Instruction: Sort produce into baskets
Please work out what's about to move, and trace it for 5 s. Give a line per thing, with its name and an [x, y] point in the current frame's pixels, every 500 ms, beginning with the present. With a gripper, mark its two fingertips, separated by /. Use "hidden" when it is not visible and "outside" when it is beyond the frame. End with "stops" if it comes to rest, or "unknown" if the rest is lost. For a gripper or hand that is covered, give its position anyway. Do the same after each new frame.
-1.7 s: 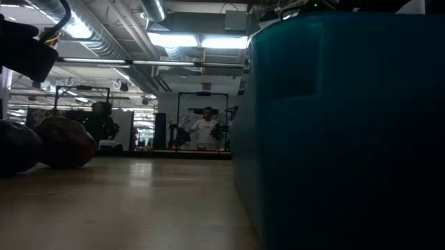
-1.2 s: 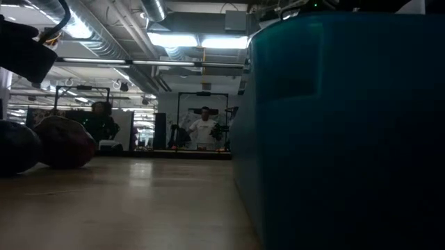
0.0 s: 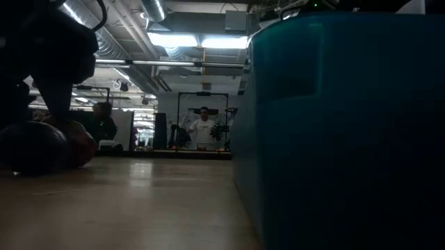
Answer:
dark purple round produce: [33, 148] [52, 136] [71, 124] [167, 70] [220, 76] [241, 87] [241, 93] hidden hidden hidden hidden
robot's left gripper: [23, 143]/[61, 122] [20, 158]/[57, 145] [45, 150]/[71, 133] [159, 93]/[180, 54] [226, 71]/[240, 48] [237, 99]/[254, 83] [237, 100]/[254, 84] [240, 101]/[257, 83] [239, 97]/[259, 76] [211, 69]/[227, 51] [142, 86]/[152, 64]
robot's right gripper: [279, 96]/[286, 102] [279, 96]/[286, 102] [279, 95]/[285, 101] [272, 78]/[274, 90] stops

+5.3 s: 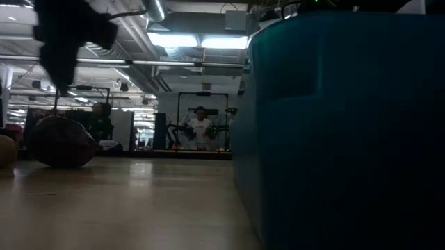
tan potato: [3, 151] [3, 151] [3, 151] [3, 151] [5, 144] [42, 104] [154, 44] [216, 36] [235, 79] hidden hidden
robot's left gripper: [68, 97]/[73, 84] [11, 110]/[14, 110] outside outside outside [21, 114]/[23, 104] [162, 51]/[171, 28] [222, 37]/[230, 20] [237, 85]/[246, 73] [242, 102]/[254, 85] [241, 80]/[251, 60]

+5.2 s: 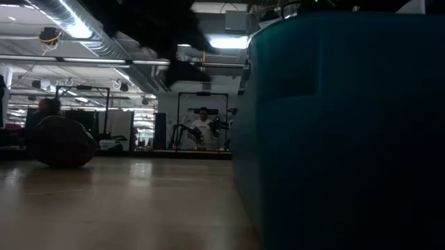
small yellow-green produce: hidden hidden hidden hidden hidden hidden hidden [107, 71] [183, 46] [209, 43] [218, 38]
robot's left gripper: [216, 78]/[221, 53] [53, 88]/[64, 60] outside outside outside outside outside [115, 74]/[123, 64] [186, 51]/[191, 40] [213, 50]/[217, 39] [218, 44]/[222, 32]
robot's right gripper: [272, 80]/[275, 91] [272, 80]/[275, 91] [272, 80]/[275, 91] [272, 81]/[275, 91] [272, 80]/[275, 91] [272, 80]/[275, 91] [272, 80]/[275, 91] [260, 53]/[258, 66] [229, 18]/[227, 29] [221, 16]/[224, 25] [222, 25]/[227, 32]

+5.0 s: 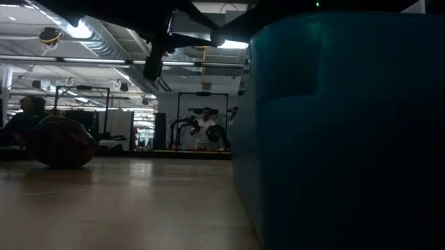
small yellow-green produce: [218, 38] [218, 38] [217, 37] [217, 37] [216, 37] [216, 38] [222, 35] [225, 35] [227, 37] stops
robot's left gripper: [218, 44]/[222, 32] [219, 42]/[222, 30] [218, 43]/[222, 31] [218, 43]/[222, 31] [218, 46]/[221, 34] [218, 46]/[222, 33] [217, 49]/[223, 28] [212, 63]/[219, 42] [213, 61]/[218, 45] [213, 60]/[218, 45] [208, 72]/[213, 60]
robot's right gripper: [222, 25]/[227, 32] [222, 27]/[226, 34] [222, 29]/[224, 32] [222, 29]/[223, 31] [222, 30]/[223, 31] [223, 31]/[223, 31] [222, 29]/[222, 29] [222, 30]/[222, 30] [223, 32]/[223, 33] [222, 31]/[225, 37] [233, 40]/[235, 45]

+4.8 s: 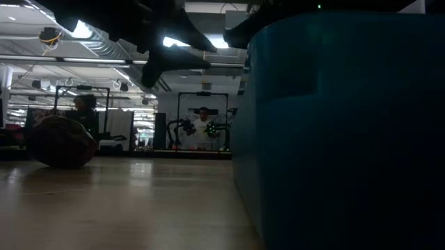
robot's left gripper: [211, 65]/[216, 51] [202, 82]/[206, 73] [194, 94]/[198, 87] stops
robot's right gripper: [224, 31]/[228, 38] [260, 46]/[255, 51] [266, 66]/[255, 73] [283, 104]/[270, 106] [277, 112]/[268, 111] [278, 106]/[261, 103] [284, 109]/[264, 107] [292, 139]/[268, 135] [298, 160]/[272, 156] [298, 170]/[277, 166] [285, 168]/[285, 168]

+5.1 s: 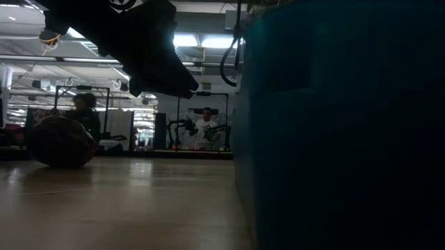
robot's left gripper: [192, 96]/[197, 89] [192, 96]/[197, 89] [192, 96]/[197, 89] [192, 96]/[197, 89] [192, 96]/[197, 89] [192, 96]/[197, 89] [192, 96]/[197, 89] [192, 96]/[197, 89] [192, 96]/[197, 88] [192, 95]/[196, 88] [179, 77]/[181, 68]
robot's right gripper: [283, 166]/[281, 165] [265, 147]/[263, 147] [300, 152]/[282, 147] [323, 153]/[302, 152] [313, 158]/[293, 156] [309, 164]/[302, 163] [314, 124]/[308, 124] [384, 88]/[373, 94] outside outside outside

